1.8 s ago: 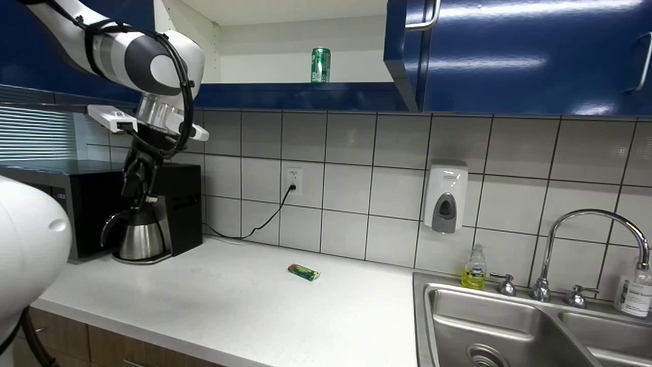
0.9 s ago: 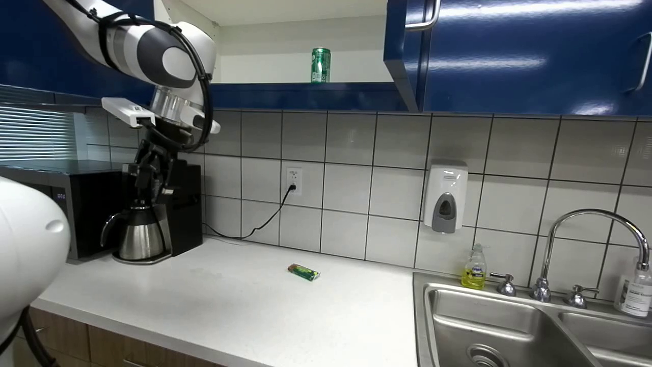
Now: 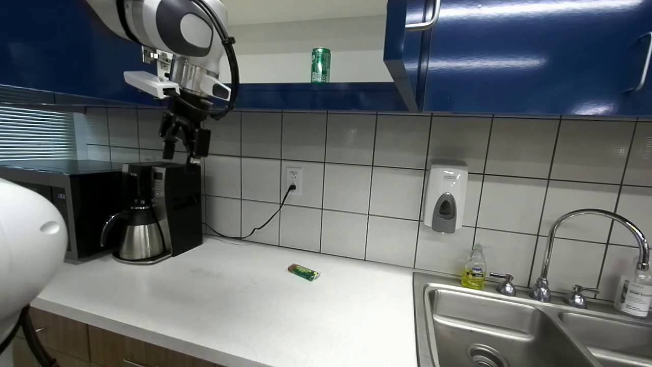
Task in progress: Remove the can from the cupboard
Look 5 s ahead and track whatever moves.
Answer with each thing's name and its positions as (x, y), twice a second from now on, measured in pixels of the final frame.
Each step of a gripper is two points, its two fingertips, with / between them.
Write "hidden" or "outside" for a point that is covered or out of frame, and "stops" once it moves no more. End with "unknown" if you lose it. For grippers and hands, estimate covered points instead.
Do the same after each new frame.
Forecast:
gripper: (191, 173)/(168, 160) (203, 159)/(177, 148) (212, 149)/(184, 140) (218, 140)/(188, 130) (220, 138)/(190, 128) (221, 138)/(190, 128) (220, 138)/(190, 129) (225, 129)/(194, 121) (238, 115)/(206, 109) (259, 99)/(228, 95) (269, 87)/(239, 84)

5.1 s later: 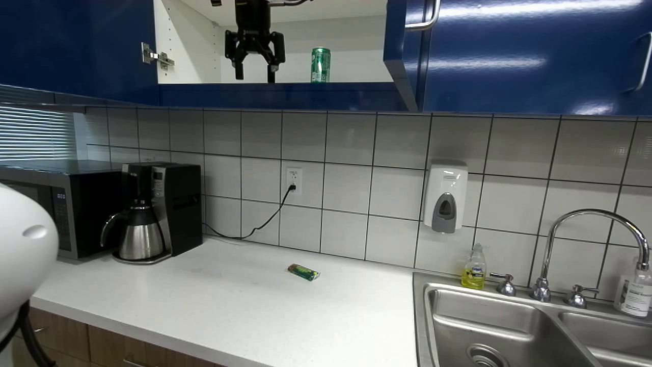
gripper: (271, 83)/(241, 81) (281, 71)/(252, 70) (291, 69)/(261, 68) (302, 66)/(273, 65) (310, 71)/(283, 71) (315, 68)/(288, 69) (318, 70)/(292, 71) (323, 71)/(297, 72) (327, 74)/(301, 75) stops

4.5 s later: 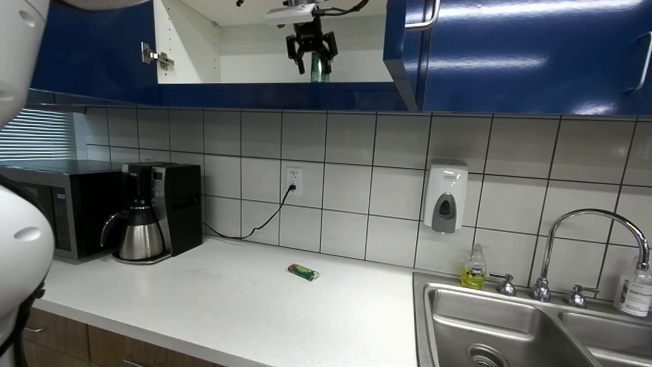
green soda can: (321, 66) (321, 66) (319, 66) (316, 67) (312, 67) (307, 65) (304, 55) (296, 46) (277, 46) (257, 59) (247, 85)
gripper: (329, 73)/(304, 74) (330, 72)/(304, 73) (327, 75)/(308, 76) (326, 76)/(310, 77) (322, 77)/(306, 77) (317, 73)/(301, 73) (316, 62)/(299, 62) (306, 52)/(289, 53) (287, 52)/(269, 52) (268, 66)/(249, 65) (251, 87)/(231, 83)

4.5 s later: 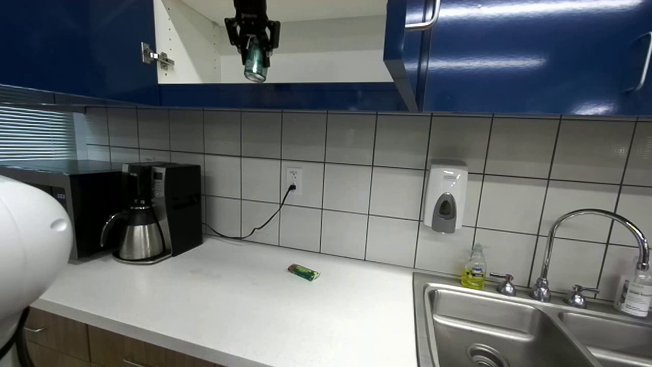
green soda can: (256, 60) (247, 86) (238, 113) (231, 140) (228, 165) (230, 184) (234, 202) (235, 216) (235, 220) (236, 225) (239, 233)
gripper: (267, 67)/(247, 66) (251, 88)/(230, 84) (247, 118)/(227, 113) (242, 148)/(224, 142) (239, 175)/(221, 168) (242, 191)/(223, 185) (245, 209)/(227, 202) (245, 227)/(228, 220) (245, 229)/(228, 223) (245, 229)/(228, 223) (246, 237)/(228, 231)

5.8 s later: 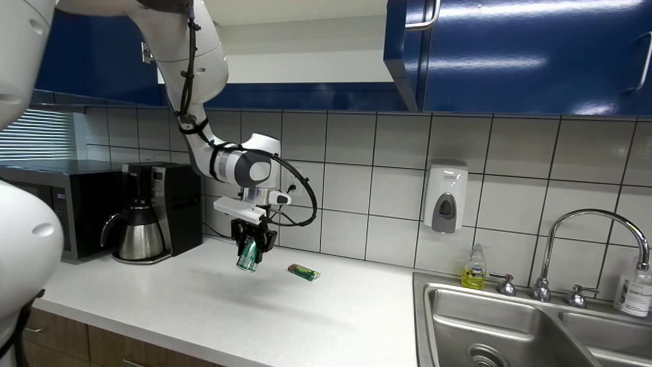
green soda can: (250, 254) (253, 264) (257, 270) stops
gripper: (258, 262)/(241, 256) (262, 272)/(246, 266) (264, 278)/(248, 272) (268, 278)/(252, 274) (269, 278)/(253, 274) (269, 279)/(253, 275) (270, 277)/(255, 274) (273, 277)/(250, 272) (269, 279)/(245, 274) (255, 275)/(229, 269) (244, 267)/(217, 261)

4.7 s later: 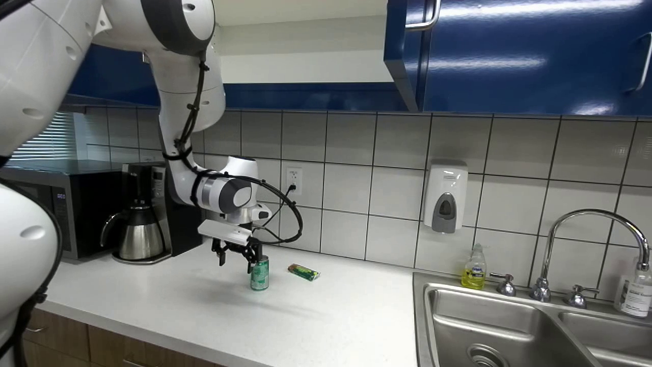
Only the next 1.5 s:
gripper: (250, 271)/(223, 265) (241, 261)/(212, 255) (239, 247)/(209, 241) (238, 248)/(209, 242)

